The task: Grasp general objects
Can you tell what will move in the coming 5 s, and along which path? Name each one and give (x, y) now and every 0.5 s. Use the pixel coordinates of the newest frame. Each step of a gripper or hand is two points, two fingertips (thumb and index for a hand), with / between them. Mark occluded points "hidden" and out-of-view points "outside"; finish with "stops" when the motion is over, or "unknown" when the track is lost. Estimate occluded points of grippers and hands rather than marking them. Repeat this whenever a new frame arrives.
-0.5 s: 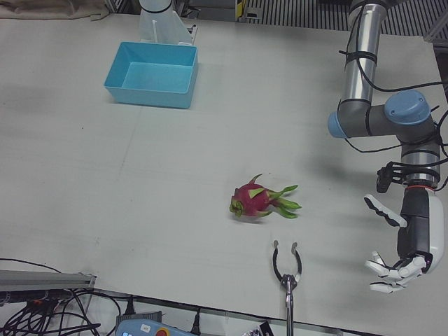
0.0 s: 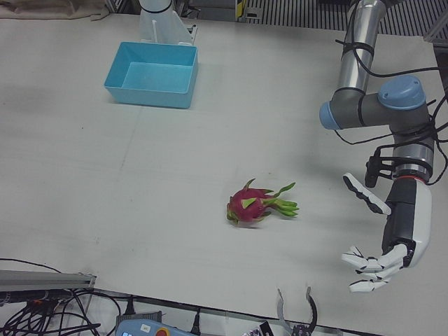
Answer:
pink dragon fruit with green leaves: (255, 205) (255, 205) (255, 206) (255, 206) (255, 206) (255, 206) (255, 206) (255, 205) (255, 204) (239, 190) (223, 175)
white five-fingered robot hand: (344, 176)/(342, 257) (307, 169)/(308, 251) (269, 163)/(275, 245) (246, 169)/(249, 235) (235, 172)/(235, 226) (236, 172)/(234, 225) (239, 178)/(239, 229) (243, 181)/(244, 229) (246, 182)/(249, 228) (230, 168)/(232, 213) (214, 155)/(215, 199)
metal reacher gripper: (279, 291)/(309, 288) (280, 299)/(321, 300) (281, 308)/(334, 313) (281, 310)/(337, 316) stops

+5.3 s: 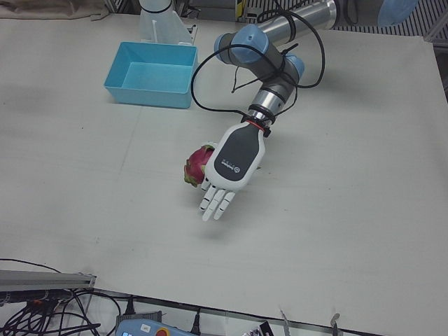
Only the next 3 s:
pink dragon fruit with green leaves: (213, 166) (195, 128) (177, 90) (162, 58) (161, 66) (160, 73) (159, 79)
white five-fingered robot hand: (203, 146)/(203, 189) (182, 108)/(175, 152) (161, 71)/(147, 114) (143, 37)/(122, 81) (147, 31)/(119, 77) (151, 26)/(116, 72) (154, 22)/(113, 69)

